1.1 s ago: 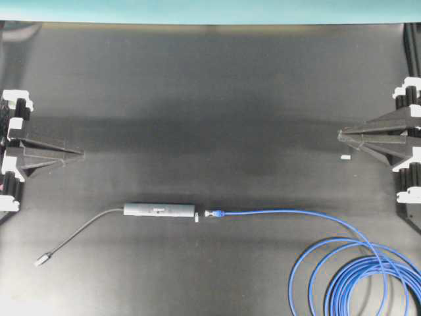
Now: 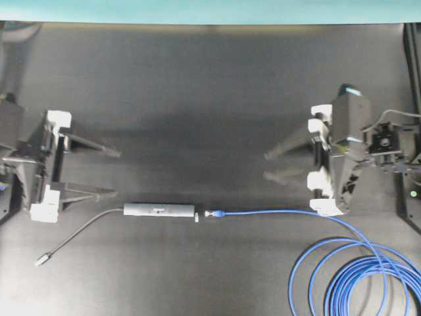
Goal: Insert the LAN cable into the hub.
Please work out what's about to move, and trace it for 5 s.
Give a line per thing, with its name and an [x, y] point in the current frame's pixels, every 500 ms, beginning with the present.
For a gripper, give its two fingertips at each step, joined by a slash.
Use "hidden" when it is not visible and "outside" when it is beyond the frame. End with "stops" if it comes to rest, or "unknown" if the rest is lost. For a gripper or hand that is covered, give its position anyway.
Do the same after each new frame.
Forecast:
grey USB hub: [159, 210] [159, 210] [159, 210] [159, 210] [155, 211] [150, 207] [145, 203] [140, 203] stops
robot's left gripper: [126, 145]/[119, 189] [132, 165]/[128, 199] [162, 179]/[159, 211] [171, 190]/[168, 221] [169, 203]/[167, 217] [169, 197]/[167, 213] [158, 191]/[156, 207] stops
robot's right gripper: [264, 174]/[265, 151] [254, 190]/[256, 144] [253, 191]/[255, 145] [253, 193]/[255, 148] [253, 194]/[256, 149] [249, 223]/[248, 180] [224, 230]/[222, 190] [215, 219]/[216, 182] [216, 224]/[215, 191] [221, 227]/[220, 198] [226, 221]/[226, 207]

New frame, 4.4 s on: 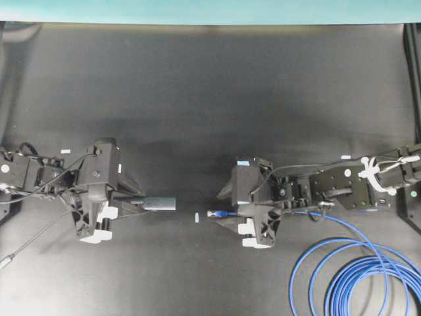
grey USB hub: [140, 203] [140, 202] [140, 200] [141, 199] [145, 199] [147, 196] [149, 197] [156, 198] [161, 198] stops
robot's left gripper: [157, 192]/[156, 208] [157, 192]/[156, 208] [157, 191]/[156, 207] [159, 188]/[158, 204] [165, 189]/[164, 205] [166, 184]/[165, 200] [170, 185]/[169, 201] [177, 186]/[176, 202] [181, 186]/[180, 202] [188, 188]/[187, 204] unknown
robot's right gripper: [220, 225]/[219, 196] [225, 225]/[224, 204] [223, 219]/[224, 209] [205, 214]/[206, 203] [193, 200]/[194, 189] [192, 201]/[193, 190] [190, 202]/[191, 191] [196, 206]/[196, 195] stops

